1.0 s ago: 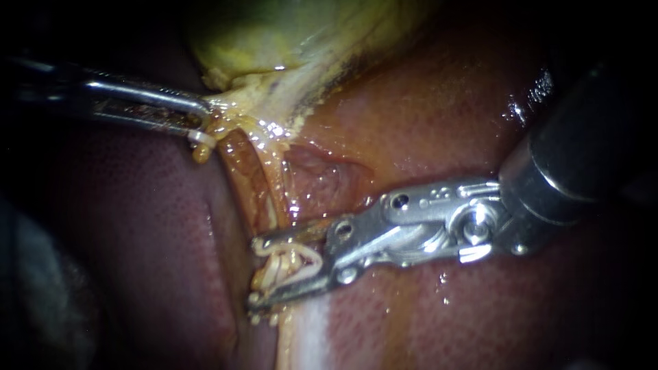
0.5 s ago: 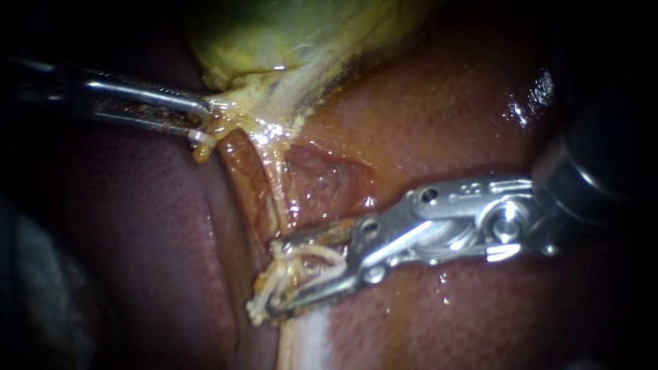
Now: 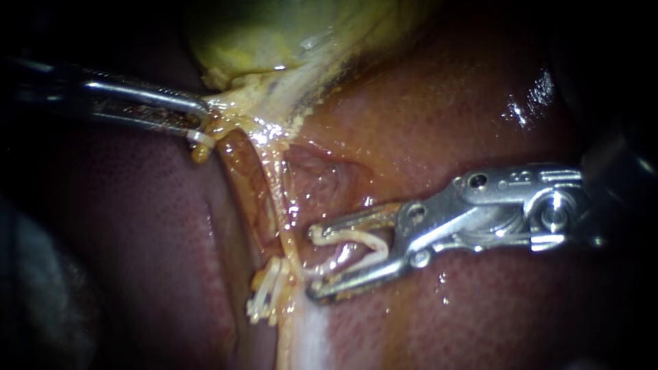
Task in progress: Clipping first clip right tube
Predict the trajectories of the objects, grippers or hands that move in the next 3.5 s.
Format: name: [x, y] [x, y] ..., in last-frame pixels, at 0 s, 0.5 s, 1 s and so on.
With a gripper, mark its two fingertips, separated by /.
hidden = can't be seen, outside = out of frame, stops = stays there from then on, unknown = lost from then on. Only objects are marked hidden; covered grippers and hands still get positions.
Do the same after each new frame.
white surgical clip: [354, 258] [333, 253] [304, 254] [292, 258] [278, 275] [268, 285] [267, 287] [261, 285]
thin tan tissue tube: [289, 249] [289, 249] [288, 249] [287, 249] [276, 253] [267, 257] stops
right gripper: [311, 233]/[308, 293] [295, 230]/[290, 285] [271, 232]/[263, 285] [256, 236]/[250, 288] [237, 254]/[234, 309] [223, 264]/[221, 322] [220, 269]/[221, 322] [216, 275]/[215, 305]

